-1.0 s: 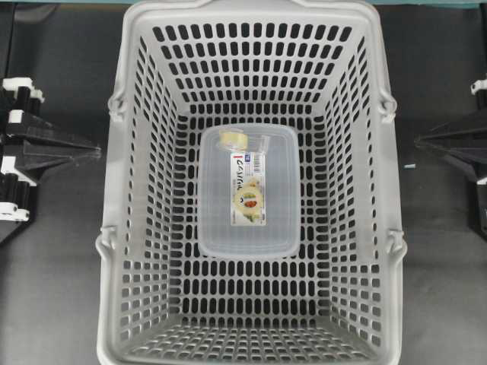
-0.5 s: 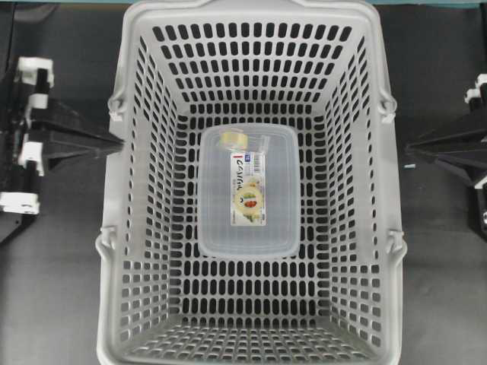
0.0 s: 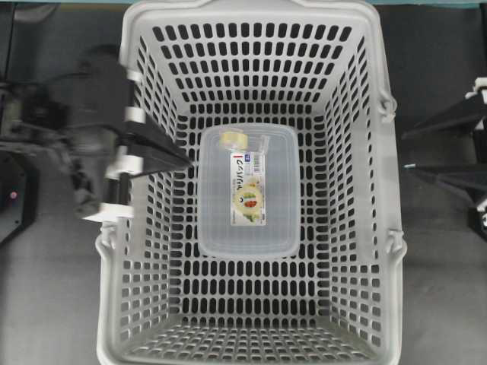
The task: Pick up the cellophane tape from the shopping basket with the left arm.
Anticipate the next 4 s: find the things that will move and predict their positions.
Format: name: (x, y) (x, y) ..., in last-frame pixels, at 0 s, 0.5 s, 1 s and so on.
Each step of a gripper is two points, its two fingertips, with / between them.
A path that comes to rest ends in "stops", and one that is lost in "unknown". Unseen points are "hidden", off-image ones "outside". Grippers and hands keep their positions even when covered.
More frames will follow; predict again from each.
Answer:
small yellowish cellophane tape roll: (248, 200) (248, 200) (248, 200) (248, 200) (247, 198) (248, 186) (250, 176) stops
left black gripper: (191, 160)/(190, 166) (217, 168)/(217, 187) (243, 176)/(243, 208) (245, 182)/(245, 215) (245, 188)/(245, 207) (244, 178)/(244, 194) (246, 167)/(246, 185) stops
right black gripper: (401, 135)/(407, 169) (405, 131)/(412, 171) (409, 127)/(416, 174) (412, 126)/(419, 174) stops

